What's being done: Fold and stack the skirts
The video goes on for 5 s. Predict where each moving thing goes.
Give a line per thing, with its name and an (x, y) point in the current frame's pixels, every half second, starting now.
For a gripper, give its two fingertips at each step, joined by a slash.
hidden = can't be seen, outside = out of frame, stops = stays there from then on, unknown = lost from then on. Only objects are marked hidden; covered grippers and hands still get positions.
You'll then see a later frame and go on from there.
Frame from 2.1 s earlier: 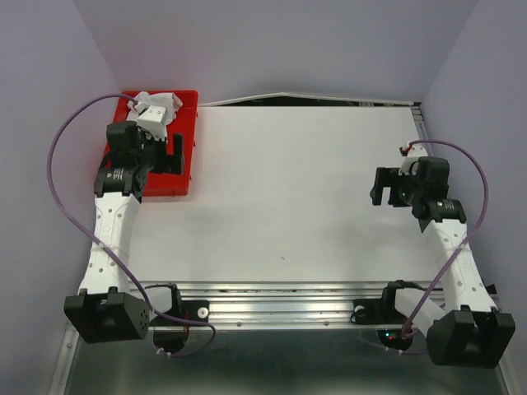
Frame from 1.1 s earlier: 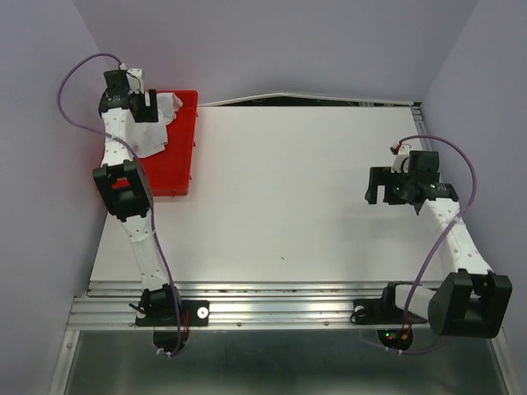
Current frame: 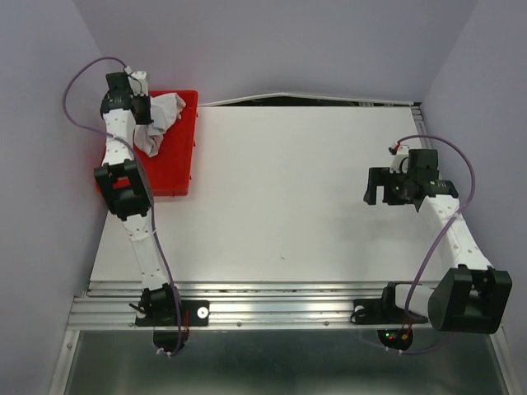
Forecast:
white skirt: (156, 123) (178, 77) (295, 177) (293, 186) (293, 186) (295, 185) (295, 185) (295, 185) (295, 184) (294, 183) (291, 182)
robot's left gripper: (150, 120)/(150, 120) (180, 35)/(180, 35) (268, 160)/(269, 160) (236, 159)/(245, 164) (252, 203)/(253, 216) (260, 212)/(259, 224) (259, 222)/(254, 235) (260, 217)/(252, 227) (265, 213)/(263, 216) (270, 192)/(270, 192) (260, 177)/(260, 177)
robot's right gripper: (365, 198)/(391, 197) (362, 193)/(388, 192) (356, 187)/(379, 183) (353, 201)/(367, 196) (349, 202)/(362, 200) (345, 194)/(356, 194) (344, 193)/(355, 193) (344, 193)/(356, 192) (346, 187)/(364, 181) (348, 205)/(358, 186) (341, 201)/(345, 183)

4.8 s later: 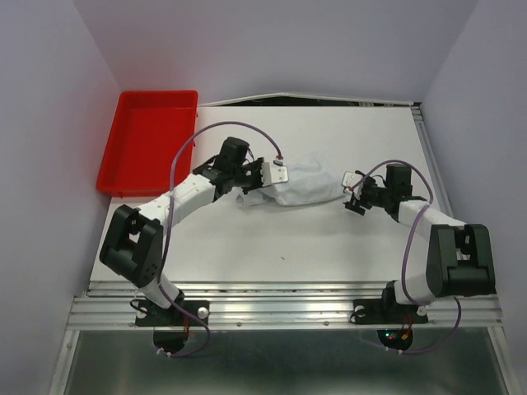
white skirt: (292, 182) (289, 181) (287, 180) (299, 154) (299, 154) (305, 193) (298, 210) (296, 211) (296, 211) (295, 207) (299, 201)
robot's left gripper: (266, 180)/(266, 180) (262, 169)/(262, 169) (261, 171)/(261, 171) (247, 124)/(247, 124) (231, 131)/(231, 131) (239, 158)/(239, 158) (223, 150)/(238, 155) (221, 207)/(230, 218) (226, 218)/(233, 230) (238, 224)/(238, 224) (246, 197)/(246, 197)
robot's right gripper: (343, 201)/(348, 183) (339, 205)/(342, 189) (334, 192)/(334, 191) (358, 135)/(358, 135) (384, 119)/(384, 119) (376, 148)/(377, 147) (353, 154)/(370, 143) (340, 242)/(349, 232) (337, 263)/(346, 255) (338, 249)/(338, 249) (356, 201)/(356, 201)

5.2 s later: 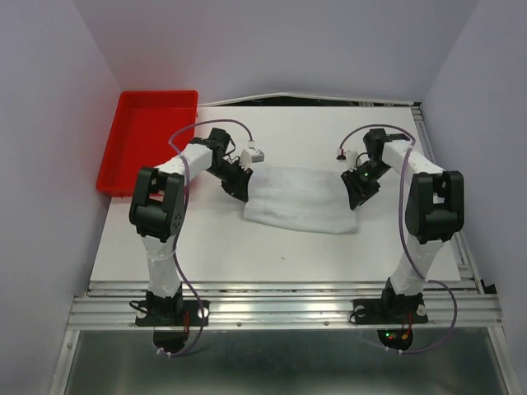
white skirt: (301, 199) (301, 199) (301, 199) (301, 199) (301, 197) (308, 179) (315, 159) (310, 179) (303, 187) (300, 166) (296, 192)
robot's left gripper: (247, 199)/(248, 200) (235, 181)/(240, 191) (248, 196)/(250, 208) (253, 198)/(252, 210) (250, 208)/(250, 208) (243, 161)/(243, 161) (243, 120)/(243, 120) (246, 154)/(246, 154) (242, 174)/(242, 174) (244, 125)/(244, 125) (244, 228)/(244, 251)
robot's right gripper: (352, 208)/(358, 205) (360, 198)/(366, 191) (355, 214)/(358, 204) (350, 217)/(351, 211) (353, 209)/(353, 209) (361, 165)/(361, 165) (374, 120)/(374, 120) (364, 157)/(364, 157) (356, 185)/(356, 185) (360, 121)/(360, 121) (353, 236)/(355, 212)

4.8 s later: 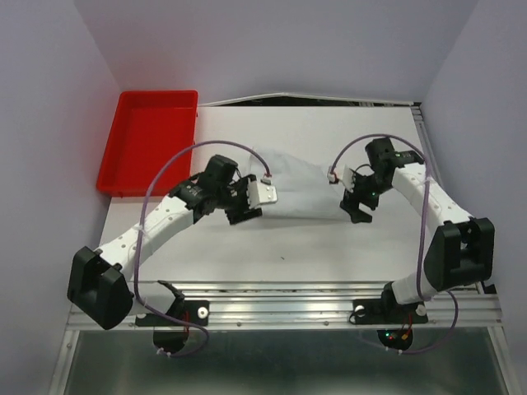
white skirt: (296, 189) (296, 197) (296, 200) (296, 200) (296, 200) (296, 201) (296, 202) (296, 202) (296, 202) (296, 201) (299, 178)
robot's left gripper: (250, 196)/(253, 215) (244, 165)/(251, 185) (245, 155)/(255, 168) (227, 159)/(240, 165) (234, 161)/(247, 162) (236, 166)/(249, 165) (237, 171)/(249, 170) (237, 171)/(249, 170) (240, 170)/(250, 170) (250, 169)/(252, 169) (237, 141)/(237, 141)
robot's right gripper: (353, 220)/(357, 199) (346, 174)/(352, 160) (337, 168)/(342, 157) (334, 167)/(344, 161) (330, 165)/(338, 165) (328, 175)/(336, 176) (330, 178)/(341, 180) (335, 177)/(344, 178) (334, 177)/(341, 179) (334, 173)/(335, 173) (361, 147)/(361, 147)

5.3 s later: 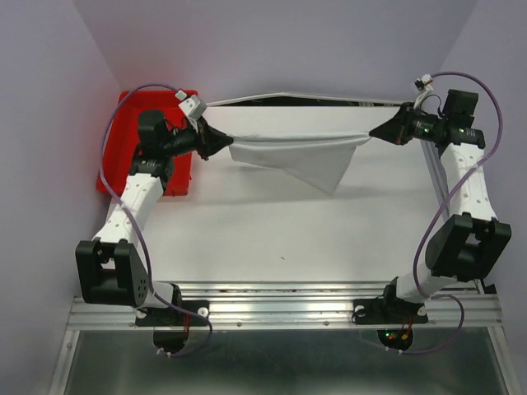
white skirt: (303, 157) (295, 189) (299, 204) (301, 207) (301, 207) (301, 207) (301, 207) (301, 207) (301, 207) (299, 208) (292, 213)
robot's left gripper: (232, 138)/(232, 138) (227, 165)/(227, 165) (241, 148)/(252, 152) (226, 151)/(240, 156) (243, 207)/(250, 218) (240, 217)/(241, 232) (246, 220)/(245, 235) (250, 228)/(248, 239) (249, 235)/(247, 242) (247, 238)/(247, 238) (239, 243)/(239, 243)
robot's right gripper: (371, 131)/(371, 131) (372, 151)/(372, 151) (348, 151)/(359, 155) (346, 152)/(361, 151) (336, 211)/(345, 206) (350, 244)/(353, 233) (349, 253)/(351, 242) (350, 249)/(351, 244) (350, 248)/(350, 246) (350, 247)/(350, 247) (354, 242)/(354, 242)

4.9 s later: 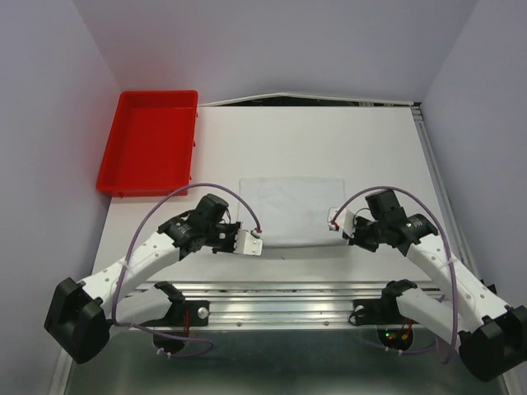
white skirt: (292, 212) (291, 215) (288, 209) (287, 207) (287, 207) (286, 213) (274, 199) (274, 199) (273, 204) stops
robot's left gripper: (240, 242)/(240, 242) (235, 217)/(235, 217) (234, 192)/(234, 192) (236, 180)/(239, 194) (237, 177)/(242, 186) (247, 203)/(251, 206) (258, 158)/(266, 165) (255, 177)/(264, 185) (255, 195)/(263, 200) (262, 188)/(270, 193) (257, 195)/(266, 199)
robot's right gripper: (353, 241)/(353, 241) (347, 225)/(347, 225) (347, 200)/(347, 200) (341, 203)/(345, 189) (334, 194)/(338, 187) (330, 218)/(332, 215) (297, 232)/(300, 229) (294, 207)/(297, 205) (281, 243)/(284, 242) (286, 205)/(289, 205) (287, 212)/(288, 212)

